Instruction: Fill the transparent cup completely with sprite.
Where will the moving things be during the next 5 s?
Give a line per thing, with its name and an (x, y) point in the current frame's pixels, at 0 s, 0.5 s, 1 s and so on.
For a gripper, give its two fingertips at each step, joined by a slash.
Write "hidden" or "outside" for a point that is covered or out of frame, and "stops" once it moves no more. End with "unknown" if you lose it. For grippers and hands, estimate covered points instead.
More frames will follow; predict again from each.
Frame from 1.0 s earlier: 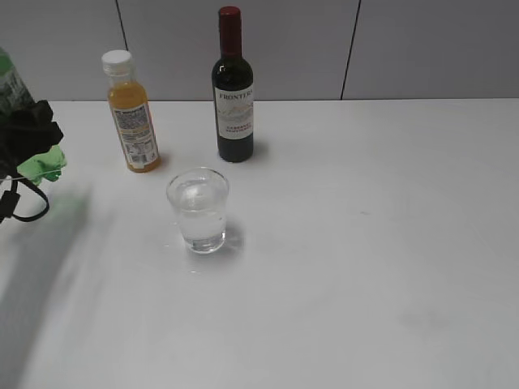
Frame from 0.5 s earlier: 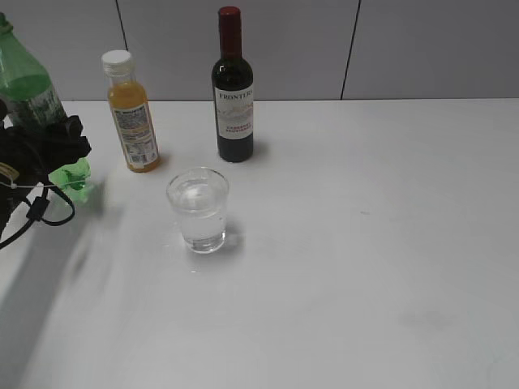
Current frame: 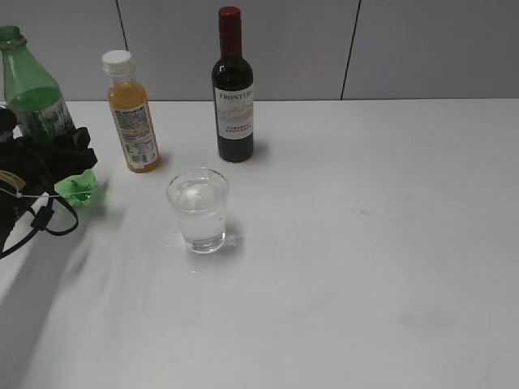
robot's left gripper: (55, 137)/(85, 137) (54, 146)/(97, 147) (41, 158)/(87, 161) (6, 151)/(56, 156) outside/(14, 134) outside outside outside outside stops

